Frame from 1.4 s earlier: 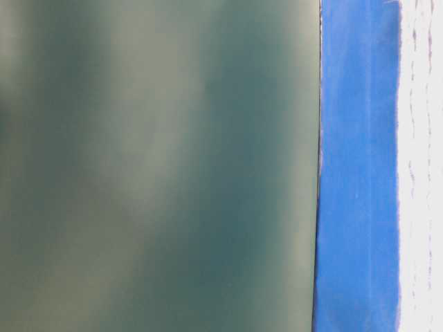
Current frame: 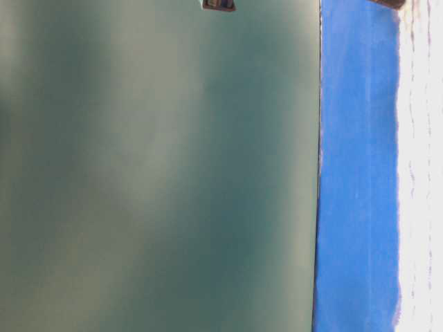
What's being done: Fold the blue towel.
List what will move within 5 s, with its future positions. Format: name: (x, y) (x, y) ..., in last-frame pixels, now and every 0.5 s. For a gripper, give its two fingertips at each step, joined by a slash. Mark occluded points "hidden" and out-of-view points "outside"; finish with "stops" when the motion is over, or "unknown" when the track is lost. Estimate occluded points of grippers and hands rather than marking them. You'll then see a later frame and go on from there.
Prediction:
white towel with blue stripes: (424, 166) (416, 166) (408, 166) (430, 180) hidden hidden hidden hidden hidden hidden hidden

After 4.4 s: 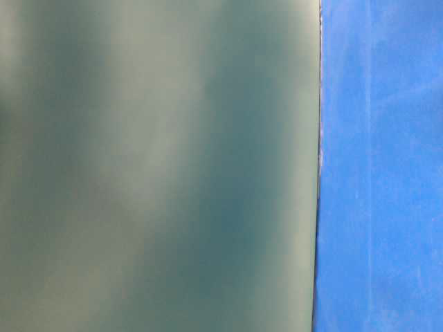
white towel with blue stripes: hidden hidden (391, 169) (379, 165) (364, 159) (355, 84) (363, 38) (391, 49) (389, 107) (392, 139) (400, 152)
right gripper: outside outside outside outside (243, 44)/(246, 41) (250, 53)/(253, 50) (259, 70)/(261, 67) (266, 100)/(269, 96) (264, 136)/(268, 133) (242, 138)/(245, 134) (204, 114)/(208, 111)
left gripper: outside outside outside outside (299, 256)/(307, 262) (283, 98)/(292, 100) (303, 0)/(312, 0) (372, 19)/(382, 19) (422, 122)/(425, 127) (376, 205)/(380, 213) (263, 275)/(273, 282)

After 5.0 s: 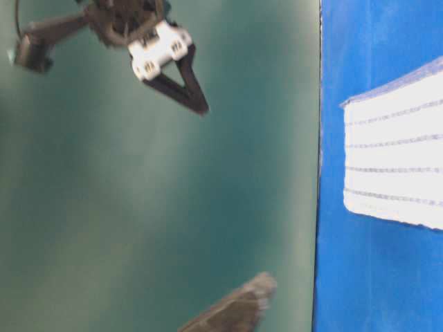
white towel with blue stripes: (400, 152) (400, 152) (400, 152) (400, 152) (400, 152) (399, 152) (392, 151) (374, 149) (383, 143) (403, 137) (425, 139)
right gripper: (204, 114)/(208, 111) (169, 59)/(175, 56) (188, 56)/(195, 51) (266, 98)/(272, 94) (331, 111)/(336, 107) (350, 112)/(353, 108) (337, 111)/(340, 107) (295, 105)/(299, 102) (325, 75)/(329, 71) (381, 44)/(386, 40) (439, 40)/(442, 35)
left gripper: (263, 275)/(273, 282) outside outside (262, 223)/(270, 227) (331, 192)/(337, 196) (348, 189)/(353, 192) (338, 189)/(343, 192) (304, 189)/(310, 193) (339, 202)/(347, 207) (393, 219)/(404, 224) (436, 230)/(442, 235)

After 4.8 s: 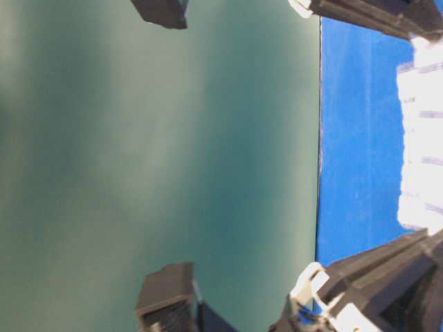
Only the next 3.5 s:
right gripper: (436, 39)/(441, 35) (442, 40)/(442, 35) (442, 57)/(442, 33) (246, 29)/(260, 7) outside outside outside outside
left gripper: (431, 230)/(442, 234) (442, 230)/(442, 237) (442, 236)/(442, 273) (286, 291)/(308, 324) outside outside outside outside

